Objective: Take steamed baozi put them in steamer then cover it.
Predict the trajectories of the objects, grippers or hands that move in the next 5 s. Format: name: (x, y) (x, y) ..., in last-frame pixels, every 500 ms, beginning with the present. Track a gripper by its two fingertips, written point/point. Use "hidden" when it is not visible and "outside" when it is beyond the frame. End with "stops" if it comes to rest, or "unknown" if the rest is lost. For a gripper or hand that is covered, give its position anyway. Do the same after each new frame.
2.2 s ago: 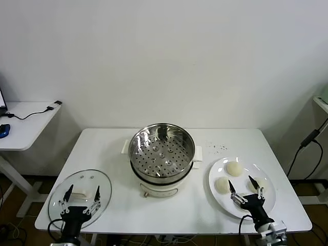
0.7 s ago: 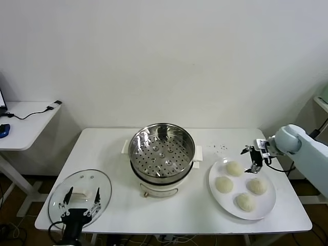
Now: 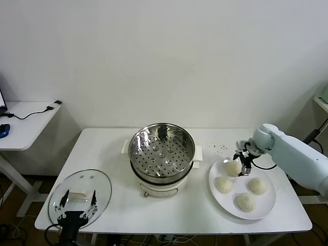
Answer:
white steamed baozi: (234, 169) (233, 168) (218, 145) (204, 122) (176, 121) (163, 135) (162, 140) (162, 142) stops
robot's right gripper: (233, 162)/(237, 178) (233, 162)/(237, 175) (223, 145)/(230, 158) (194, 113)/(206, 123) (161, 122)/(178, 125) (155, 139)/(170, 139) (155, 145)/(172, 145) (157, 137)/(176, 137) (186, 121)/(201, 134) (221, 148)/(226, 166) (227, 172)/(231, 190)

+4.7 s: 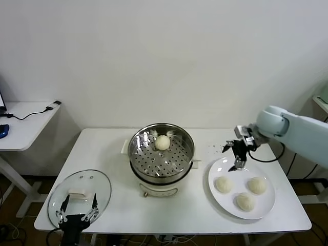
white steamed baozi: (223, 184) (223, 184) (223, 184) (224, 174) (212, 139) (178, 130) (154, 143) (148, 154) (146, 158) stops
robot's left gripper: (69, 193)/(95, 191) (68, 194)/(93, 193) (68, 194)/(93, 193) (68, 194)/(93, 193) (73, 191)/(98, 190) (77, 187)/(102, 187) (76, 183)/(102, 183) (76, 183)/(101, 184) (76, 182)/(101, 182) (76, 183)/(102, 183) (77, 185)/(102, 185)
robot's right gripper: (226, 160)/(230, 179) (225, 175)/(229, 193) (222, 179)/(225, 194) (223, 168)/(226, 182) (211, 128)/(212, 142) (171, 122)/(173, 137) (152, 142)/(154, 156) (147, 152)/(148, 167) (150, 146)/(152, 163) (188, 139)/(193, 157) (225, 164)/(232, 183)

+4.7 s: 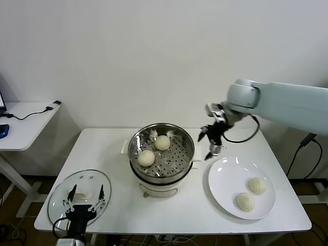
white steamed baozi: (246, 202) (246, 202) (246, 202) (245, 200) (240, 187) (219, 144) (186, 133) (168, 158) (164, 169) stops
robot's left gripper: (76, 183)/(102, 183) (76, 186)/(101, 186) (75, 189)/(100, 189) (75, 190)/(100, 190) (75, 190)/(100, 190) (77, 190)/(102, 190) (78, 188)/(103, 189) (77, 190)/(101, 191) (76, 192)/(101, 193) (77, 190)/(102, 191) (78, 190)/(103, 191)
robot's right gripper: (206, 146)/(213, 165) (232, 175)/(239, 194) (242, 190)/(249, 209) (242, 193)/(248, 210) (236, 180)/(244, 194) (211, 132)/(225, 142) (173, 137)/(190, 139) (159, 164)/(176, 164) (154, 174)/(175, 173) (156, 158)/(177, 157) (188, 134)/(206, 146)

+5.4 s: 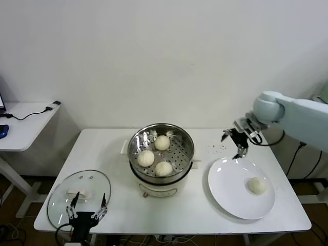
white steamed baozi: (257, 186) (257, 186) (257, 186) (257, 185) (248, 166) (218, 132) (184, 131) (178, 144) (178, 153) stops
robot's left gripper: (79, 190)/(104, 191) (79, 191)/(103, 192) (78, 193)/(103, 193) (78, 193)/(102, 194) (79, 192)/(103, 193) (85, 188)/(109, 190) (86, 188)/(110, 190) (84, 188)/(108, 189) stops
robot's right gripper: (225, 145)/(235, 163) (248, 168)/(254, 186) (256, 177)/(261, 194) (255, 178)/(259, 193) (248, 164)/(251, 178) (219, 123)/(221, 137) (182, 123)/(185, 138) (179, 143)/(183, 157) (178, 147)/(183, 161) (177, 143)/(182, 159) (177, 132)/(182, 149)

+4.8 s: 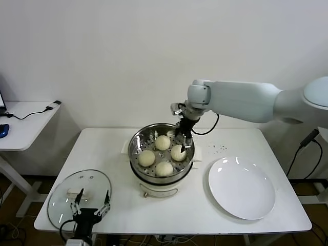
glass lid with white handle: (79, 200) (79, 200) (79, 200) (79, 200) (79, 200) (79, 200) (79, 200) (78, 199) (76, 197) (74, 185) (87, 163)
robot's left gripper: (83, 187)/(107, 188) (84, 184)/(108, 186) (83, 179)/(107, 182) (74, 171)/(91, 182) (74, 180)/(79, 193) (69, 182)/(73, 194) (75, 175)/(79, 187) (78, 176)/(81, 183) (79, 178)/(80, 179) (71, 165)/(71, 166) (68, 137)/(69, 138)
robot's right gripper: (177, 137)/(182, 153) (172, 122)/(173, 141) (185, 106)/(173, 122) (214, 122)/(198, 130) (238, 141)/(221, 146) (246, 149)/(228, 153) (249, 155)/(231, 158) (248, 157)/(230, 161) (247, 157)/(229, 161) (250, 156)/(232, 160) (248, 152)/(230, 157)

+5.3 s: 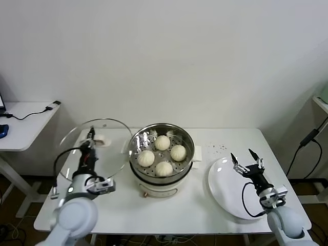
glass lid with white handle: (95, 151) (131, 148) (159, 146) (162, 148) stops
robot's left gripper: (89, 128)/(89, 130) (128, 121)/(129, 123) (157, 124)/(158, 126) (162, 126)/(163, 128) (161, 129)/(161, 130) (160, 129)/(160, 130) (159, 130)/(159, 131) (157, 127)/(159, 137) (150, 125)/(155, 141) (118, 135)/(132, 149) (87, 147)/(110, 154)
robot's right gripper: (247, 151)/(229, 155) (251, 152)/(233, 156) (254, 154)/(236, 158) (252, 156)/(234, 161) (252, 157)/(234, 162) (252, 158)/(234, 163) (252, 159)/(234, 163) (253, 157)/(236, 162) (254, 157)/(236, 162) (253, 155)/(234, 159) (248, 154)/(229, 158)

